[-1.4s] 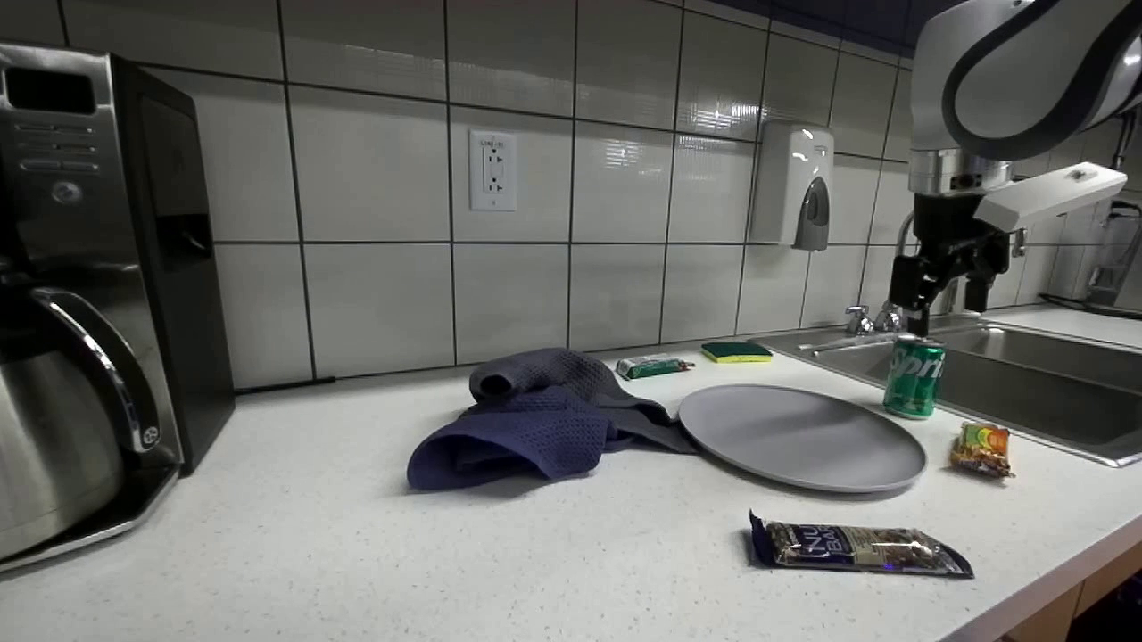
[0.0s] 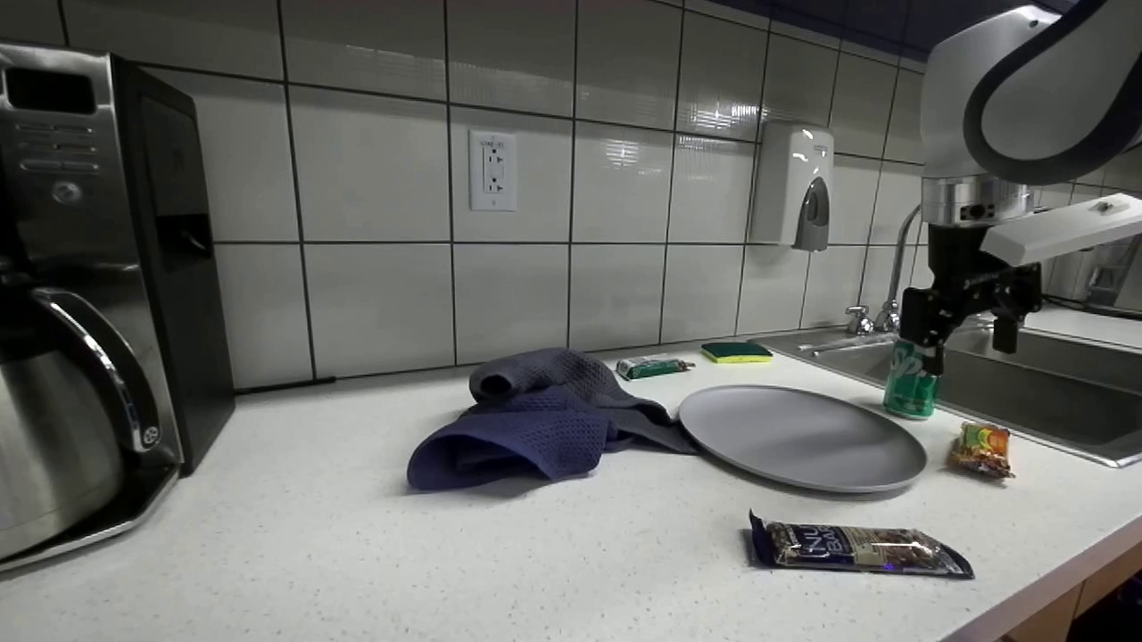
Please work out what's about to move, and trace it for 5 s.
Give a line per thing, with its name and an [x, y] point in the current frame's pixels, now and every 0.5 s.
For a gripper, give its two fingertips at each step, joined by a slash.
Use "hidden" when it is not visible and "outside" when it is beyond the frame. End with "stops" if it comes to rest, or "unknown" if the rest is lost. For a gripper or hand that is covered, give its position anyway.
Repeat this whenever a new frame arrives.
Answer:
gripper: [999, 351]/[937, 373] [997, 374]/[926, 385] [1017, 392]/[939, 398] [1039, 415]/[950, 412] [1056, 427]/[961, 418] [1058, 430]/[963, 422] [1058, 432]/[964, 424] [1056, 444]/[957, 426] [1060, 455]/[961, 431] [1048, 465]/[951, 440] [1037, 467]/[941, 443]

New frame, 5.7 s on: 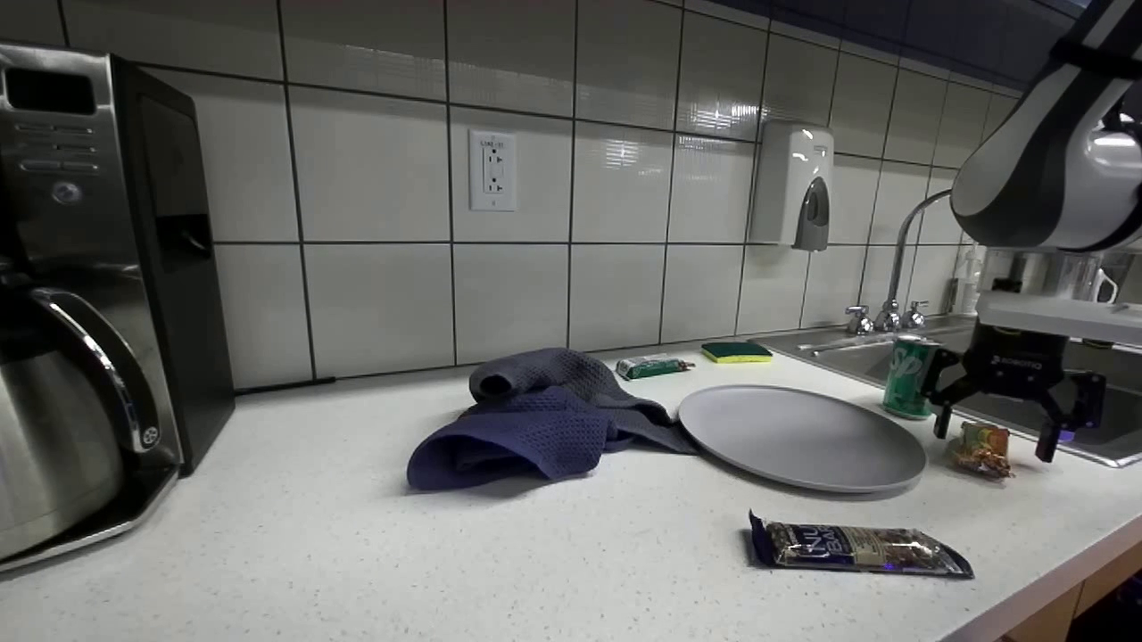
orange wrapped snack bar: [981, 449] [989, 449] [1001, 448] [981, 431] [961, 414] [913, 406] [896, 418] [887, 427] [877, 432] stops
gripper: [1039, 458]/[944, 439] [1017, 453]/[961, 442] [1015, 448]/[974, 440] [1012, 429]/[971, 422] [976, 410]/[937, 403] [923, 403]/[886, 397] [908, 416]/[872, 412] [894, 421]/[859, 417] [916, 414]/[841, 407] [928, 405]/[853, 401] [912, 408]/[851, 413]

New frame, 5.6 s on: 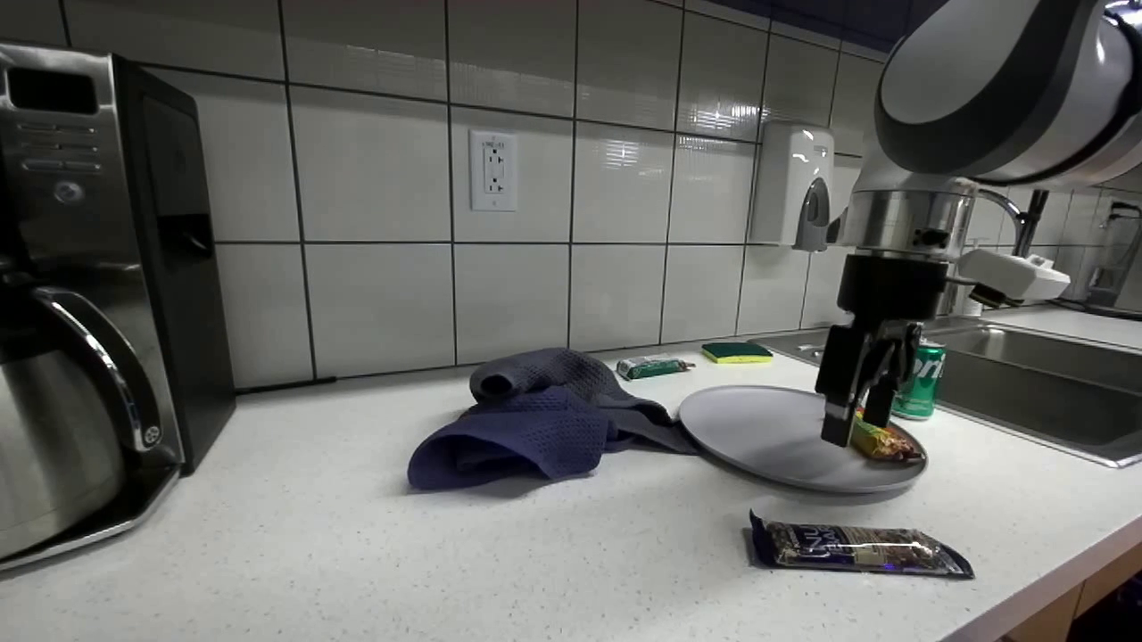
dark blue wrapped nut bar: [858, 547] [858, 547] [858, 547] [858, 547] [858, 547] [858, 547] [858, 547] [858, 547] [858, 547] [855, 542] [859, 519]
gripper: [870, 423]/[838, 443] [860, 431]/[855, 462] [862, 432]/[858, 464] [845, 434]/[853, 472] [810, 442]/[836, 494] [806, 460]/[845, 522] [806, 487]/[846, 555] [803, 505]/[847, 578] [802, 513]/[838, 571] [803, 527]/[820, 555] [807, 514]/[824, 540]

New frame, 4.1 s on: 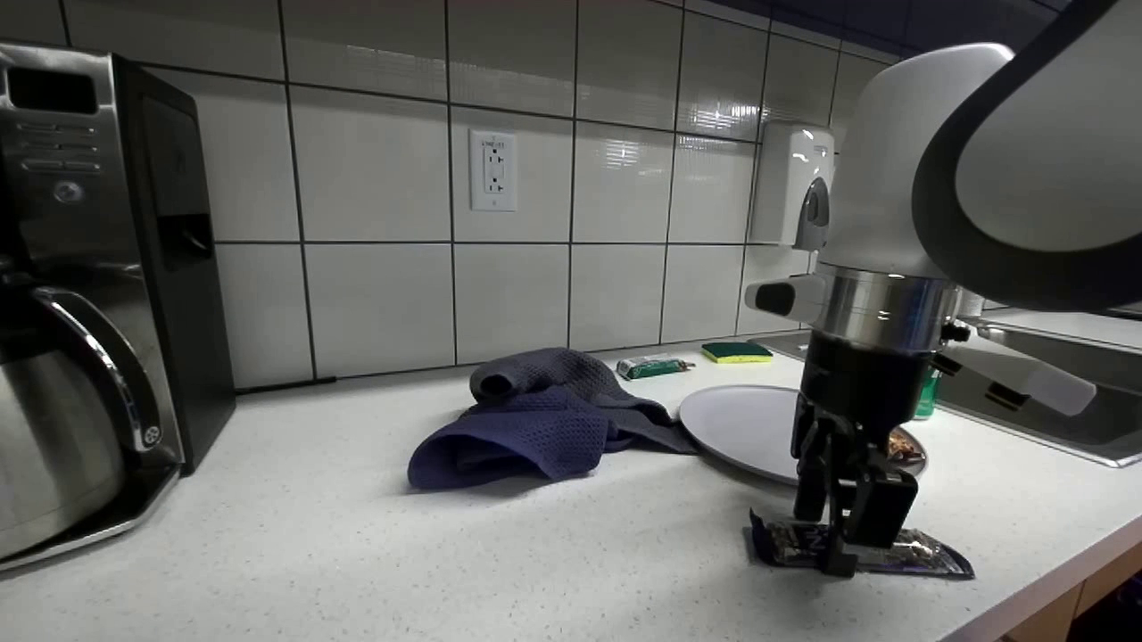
dark blue wrapped nut bar: [858, 547] [855, 541] [859, 515] [877, 463] [878, 436] [852, 438] [839, 445] [830, 452] [822, 459] stops
gripper: [803, 516]/[835, 568] [803, 527]/[820, 555] [809, 507]/[825, 533] [833, 450]/[844, 471] [840, 424]/[848, 442] [815, 428]/[822, 445] [786, 426]/[791, 443] [786, 431]/[795, 460] [789, 405]/[800, 447] [814, 375]/[801, 408] [814, 372]/[799, 404]

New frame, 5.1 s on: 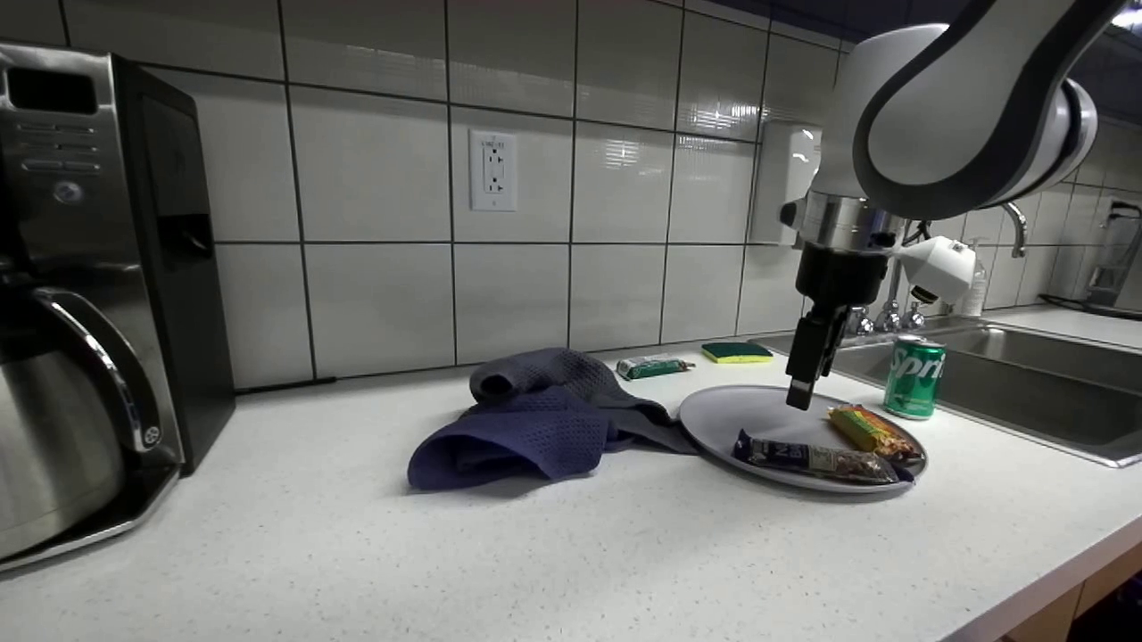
gripper: [814, 373]/[799, 406] [832, 369]/[795, 397] [813, 389]/[759, 409] [786, 376]/[726, 384] [767, 356]/[707, 357] [759, 355]/[701, 355] [759, 354]/[700, 355] [759, 354]/[700, 355] [759, 355]/[700, 355] [744, 368]/[687, 367] [713, 355]/[658, 349]

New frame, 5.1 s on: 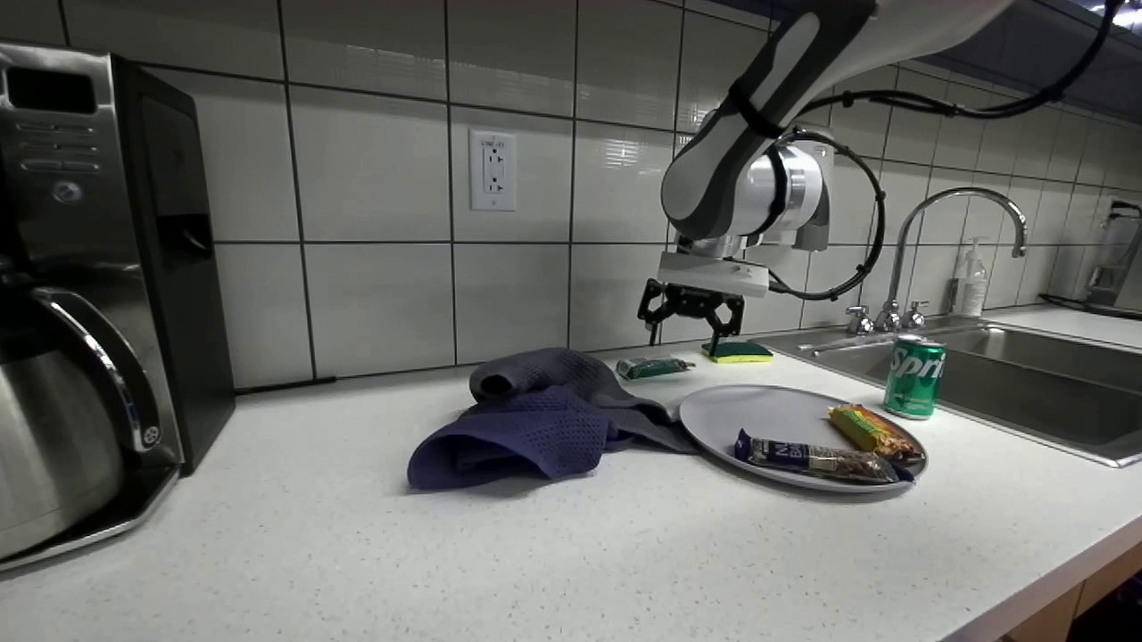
green wrapped snack bar: [653, 367] [653, 367] [653, 367] [653, 367] [653, 367] [653, 367] [652, 367] [650, 367] [655, 366] [668, 364] [682, 361]
gripper: [709, 353]/[654, 345] [696, 358]/[643, 347] [686, 361]/[635, 349] [682, 361]/[632, 348] [683, 367]/[634, 354] [681, 374]/[632, 362] [680, 373]/[631, 361] [674, 372]/[634, 362] [664, 370]/[642, 365] [674, 366]/[651, 362] [695, 360]/[670, 359]

